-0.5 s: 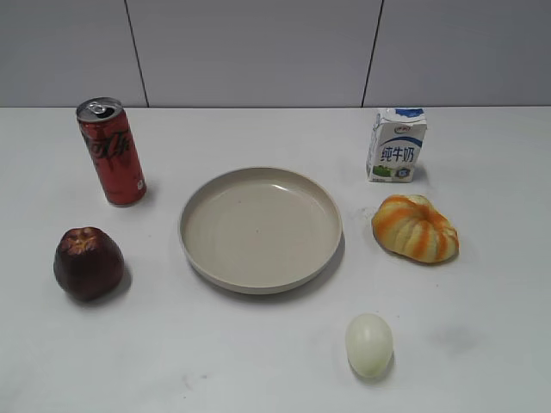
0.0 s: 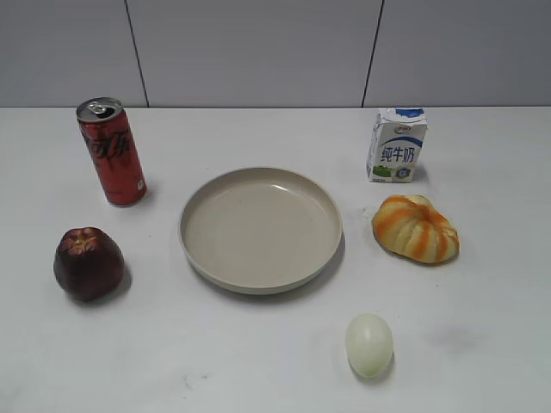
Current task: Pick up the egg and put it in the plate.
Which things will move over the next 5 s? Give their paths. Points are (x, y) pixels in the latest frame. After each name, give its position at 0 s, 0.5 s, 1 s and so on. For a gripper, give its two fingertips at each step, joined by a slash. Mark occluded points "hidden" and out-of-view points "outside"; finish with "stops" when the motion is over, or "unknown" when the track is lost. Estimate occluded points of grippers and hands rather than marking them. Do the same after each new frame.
pale white egg: (369, 345) (369, 345) (369, 345) (369, 345) (371, 344) (377, 340) (327, 237) (283, 185) (283, 198) (304, 201) (304, 202)
robot's right gripper: outside outside outside (453, 248)/(505, 248) (344, 336)/(398, 329) (356, 364)/(397, 358) (302, 257)/(338, 248) (259, 203)/(291, 193) (254, 195)/(296, 181) (371, 105)/(414, 101) (475, 88)/(523, 89)

